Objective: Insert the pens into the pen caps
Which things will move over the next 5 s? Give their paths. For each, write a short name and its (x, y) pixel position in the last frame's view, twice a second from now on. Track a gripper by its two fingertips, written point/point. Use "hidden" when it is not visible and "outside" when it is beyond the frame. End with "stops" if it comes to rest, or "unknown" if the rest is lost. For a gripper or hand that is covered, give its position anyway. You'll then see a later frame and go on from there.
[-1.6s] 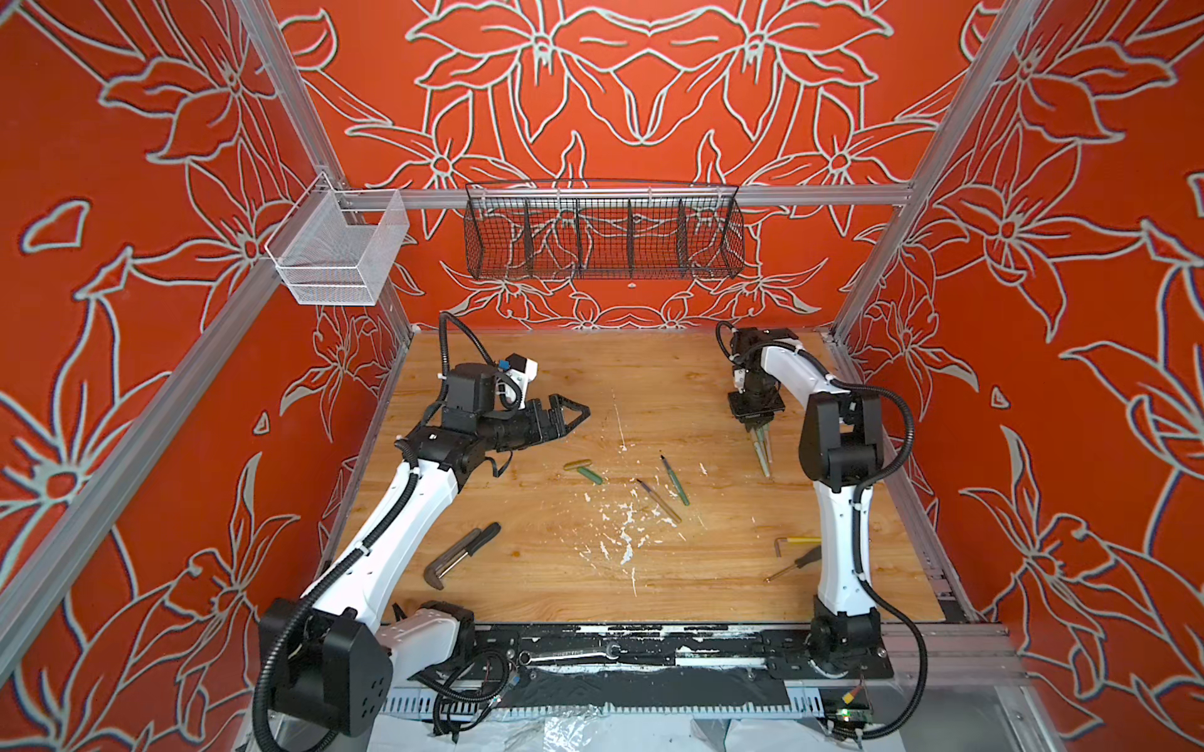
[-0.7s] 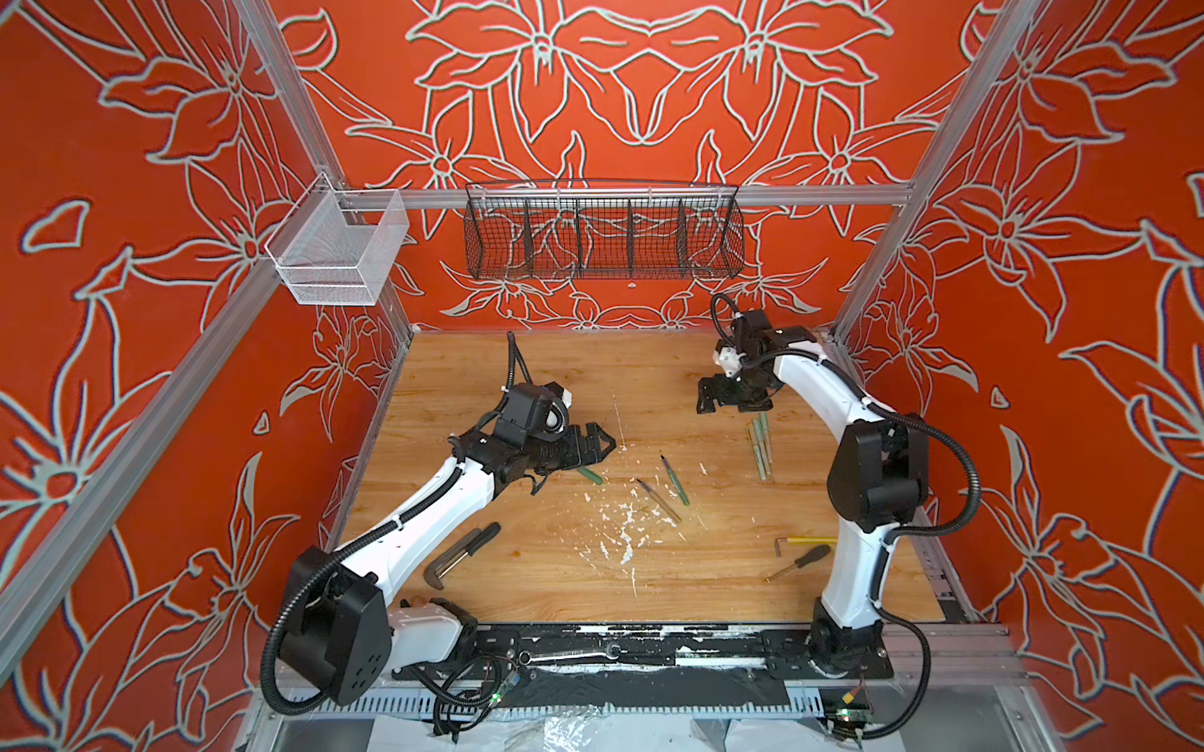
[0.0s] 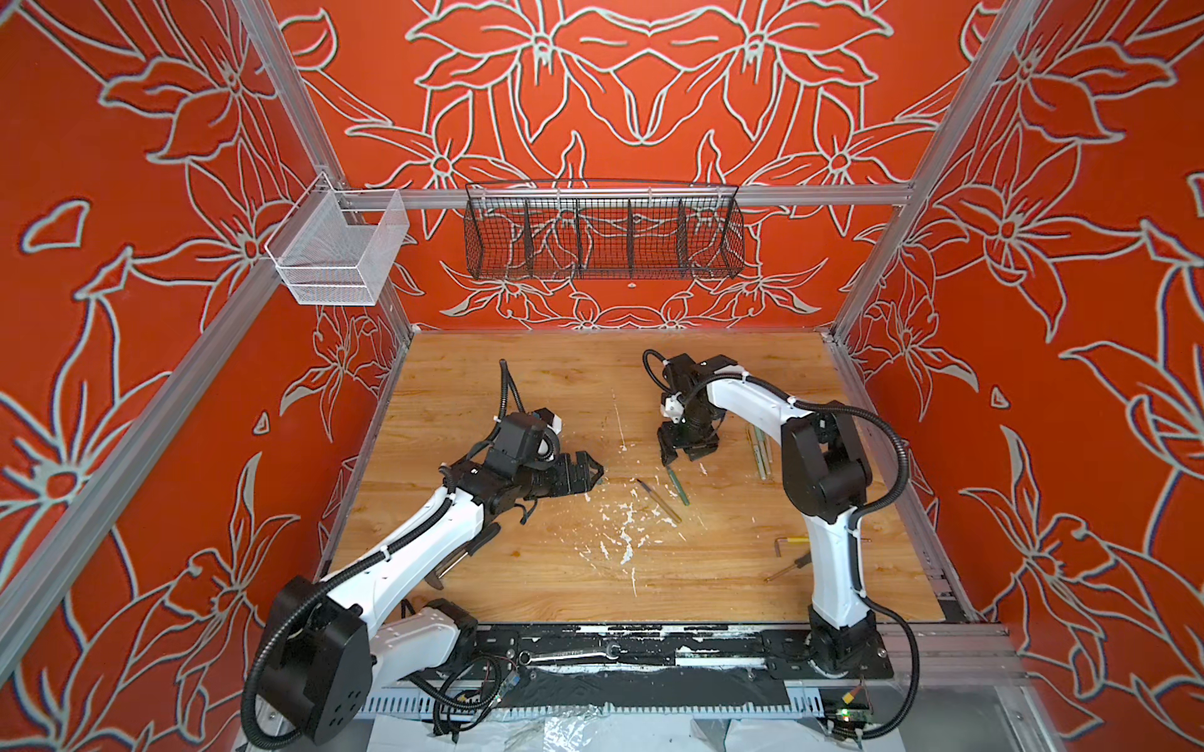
green pen: (674, 479) (673, 477) (672, 475) (652, 455) (628, 430) (628, 421) (627, 417) (612, 427) (588, 446) (564, 464) (545, 478)
left gripper: (606, 470)/(585, 453) (608, 470)/(588, 453) (610, 470)/(591, 453) (625, 455)/(605, 439) (640, 427)/(626, 416) (644, 412)/(633, 404) (644, 407)/(635, 401) (628, 420)/(620, 414) (602, 443)/(595, 437) (577, 466)/(569, 459) (557, 484)/(550, 476)
right gripper: (666, 462)/(694, 459) (664, 462)/(684, 459) (663, 461)/(674, 459) (642, 438)/(650, 437) (623, 407)/(629, 408) (624, 396)/(630, 398) (625, 392)/(631, 395) (623, 400)/(636, 403) (621, 415)/(642, 418) (618, 430)/(648, 432) (604, 449)/(634, 447)

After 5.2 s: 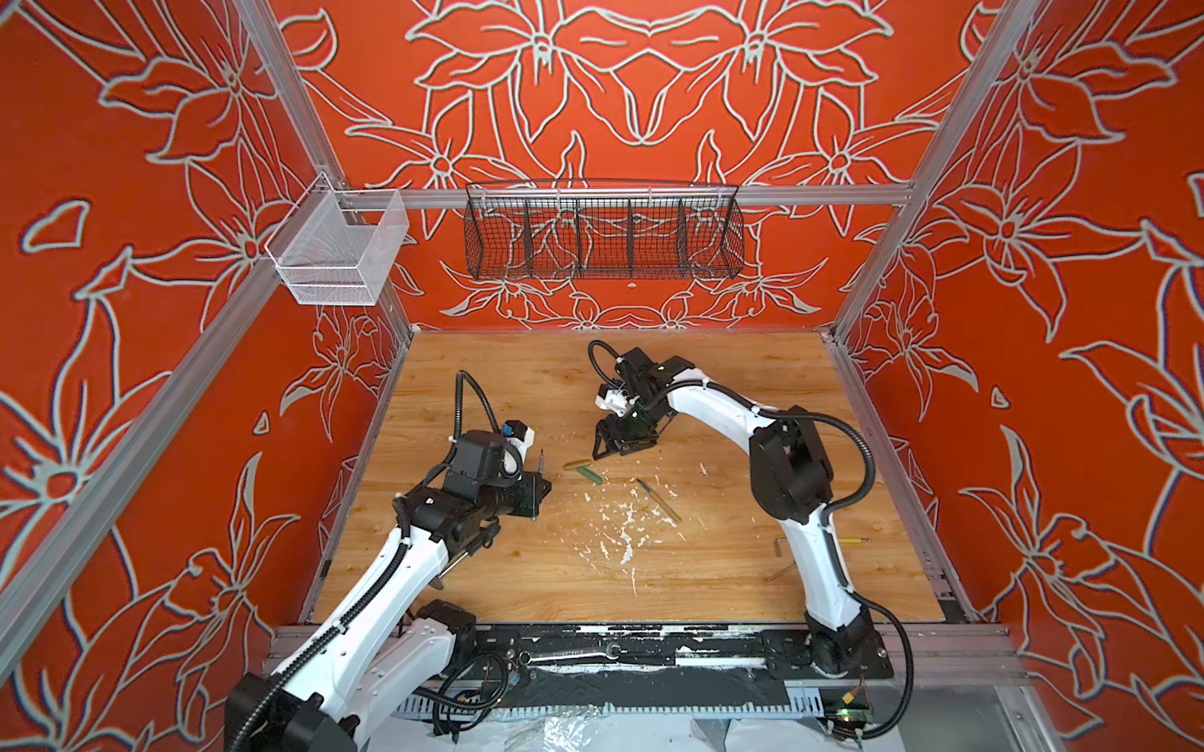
green pen: (538, 481) (536, 487) (519, 483) (516, 480) (523, 483) (556, 501) (569, 509) (569, 505) (566, 502) stops
green pen cap: (589, 474) (589, 474) (593, 474) (593, 474) (591, 474) (613, 449) (606, 443) (585, 448) (571, 451) stops
left gripper: (551, 489)/(544, 481) (551, 493)/(544, 485) (534, 487)/(527, 481) (531, 485)/(524, 480) (538, 489)/(530, 483) (572, 505)/(565, 499) (585, 511)/(577, 505) (584, 506)/(576, 501) (582, 503)/(574, 498) stops
right gripper: (595, 457)/(623, 453) (581, 479)/(602, 468) (585, 476)/(596, 470) (582, 476)/(592, 472) (581, 476)/(589, 472) (604, 443)/(611, 442) (596, 434)/(604, 435) (578, 436)/(585, 439) (565, 438)/(573, 441) stops

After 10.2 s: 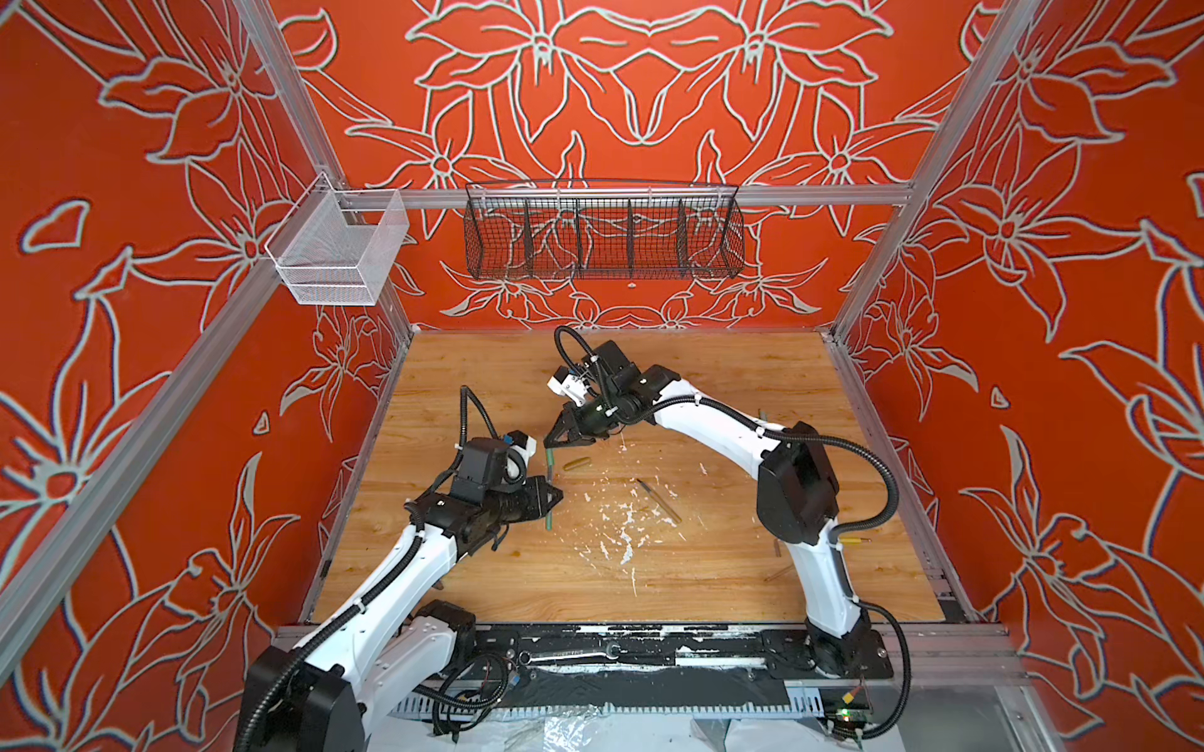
green pen: (549, 494) (550, 476) (551, 457) (553, 431) (556, 417) (564, 408) (545, 373) (554, 405) (563, 427) (568, 433) (576, 435)
green pen cap: (549, 459) (548, 443) (548, 427) (549, 405) (551, 391) (552, 382) (530, 346) (540, 373) (552, 392) (561, 401) (571, 404)
left gripper: (564, 494)/(557, 491) (565, 476)/(558, 472) (566, 457)/(558, 454) (567, 428)/(559, 424) (571, 415)/(563, 411) (577, 404)/(570, 400) (560, 367)/(552, 364) (570, 400)/(562, 396) (580, 427)/(572, 421) (585, 433)/(578, 427) (589, 436)/(580, 429)
right gripper: (544, 444)/(551, 447) (542, 428)/(550, 432) (540, 411)/(548, 417) (542, 392)/(549, 399) (546, 381)/(552, 388) (556, 395)/(564, 402) (573, 440)/(585, 441) (592, 392)/(605, 396) (571, 372)/(584, 379) (552, 389)/(563, 397) (564, 388)/(571, 395)

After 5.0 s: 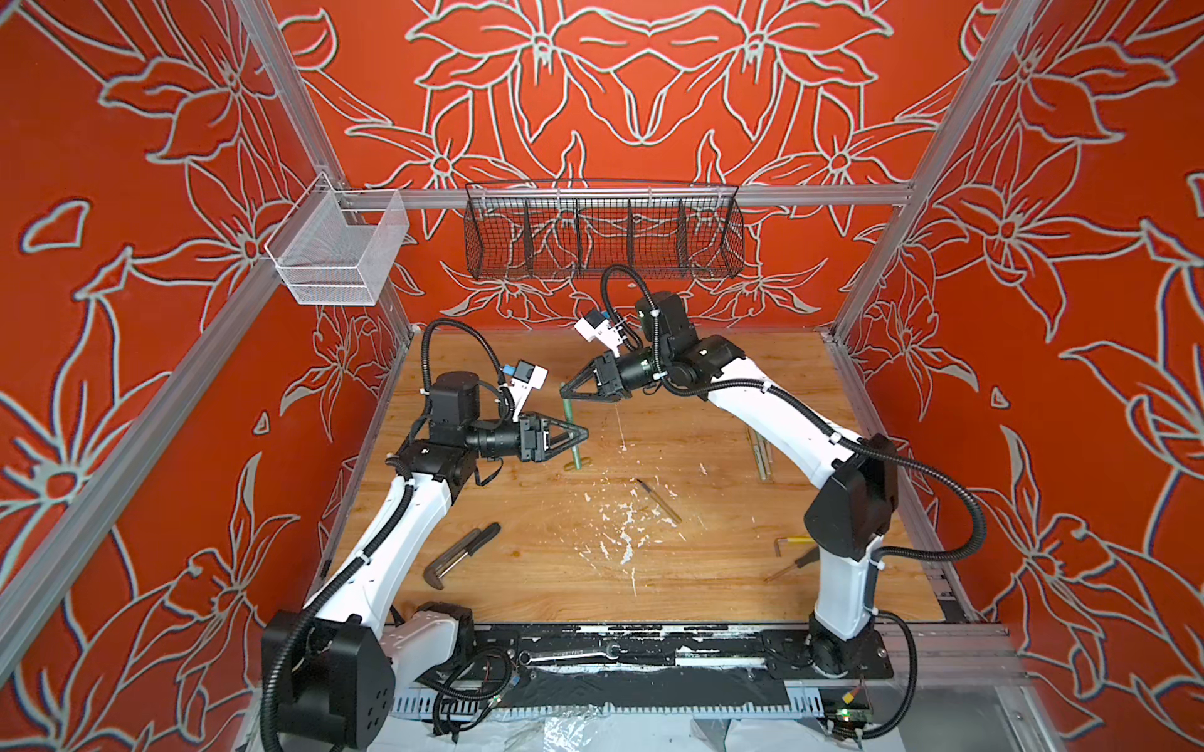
green pen: (572, 436) (652, 433) (728, 453) (746, 461) (747, 461) (747, 461) (747, 461) hidden (747, 461) stops
green pen cap: (566, 404) (650, 411) (724, 434) (741, 442) (741, 442) (741, 442) hidden hidden hidden (741, 442) (741, 442)
tan pen: (658, 500) (658, 500) (658, 500) (658, 500) (658, 500) (658, 500) (658, 500) (653, 499) (623, 491) (578, 451) (563, 446)
left gripper: (589, 434)/(581, 429) (587, 446)/(566, 435) (579, 447)/(551, 432) (576, 446)/(547, 431) (568, 448)/(542, 431) (560, 450)/(535, 433) (556, 452)/(532, 437) (557, 456)/(534, 441) (568, 459)/(540, 447) (578, 451)/(551, 444) (579, 446)/(570, 442)
right gripper: (559, 389)/(566, 397) (644, 396)/(652, 399) (718, 424)/(727, 424) (732, 432)/(750, 431) (685, 459)/(705, 455) (642, 485)/(660, 478) (644, 490)/(657, 480) (633, 483)/(640, 479) (608, 470)/(615, 468) (564, 419)/(572, 423) (557, 412)/(564, 415)

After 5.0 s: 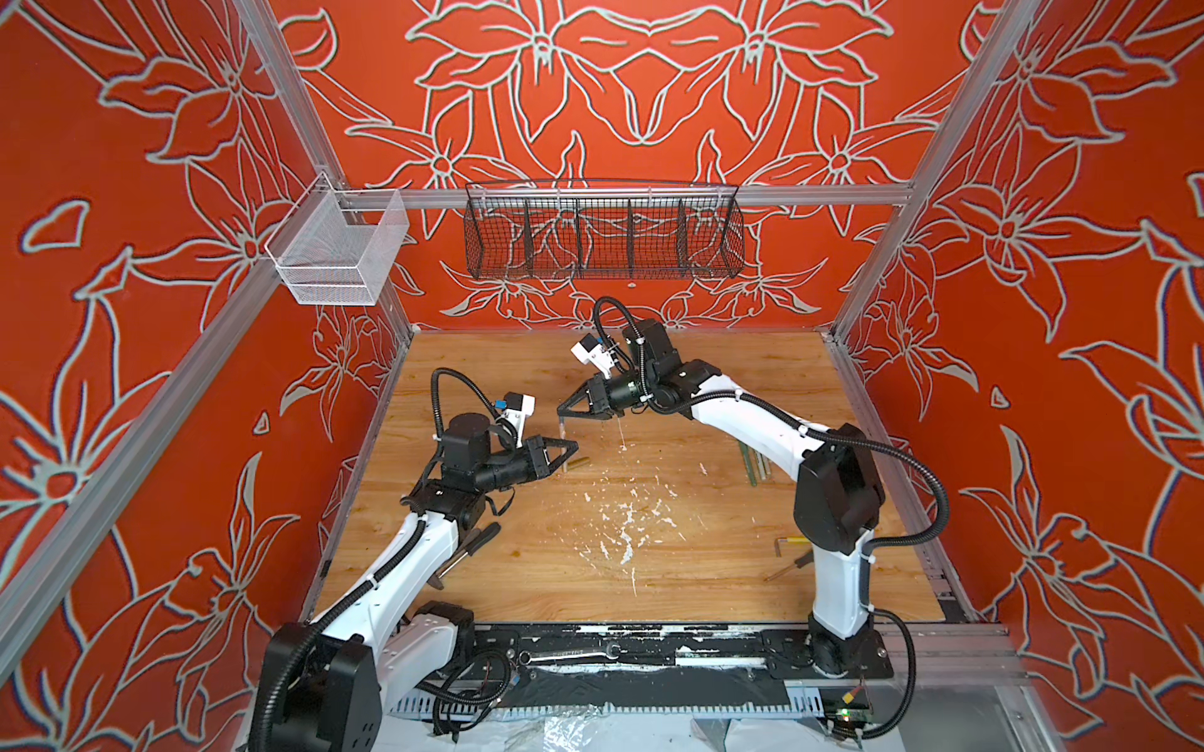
tan pen: (563, 446) (512, 468) stops
left gripper: (579, 446)/(570, 442) (530, 476)/(521, 470) stops
right gripper: (557, 412)/(564, 415) (553, 412)/(579, 415) (563, 444)/(587, 444) (571, 465)/(593, 459) (572, 465)/(593, 459) (567, 464)/(588, 458) (562, 462)/(583, 458) (555, 465)/(576, 460) (555, 478)/(571, 471) (564, 476)/(573, 471) (566, 474)/(574, 470)

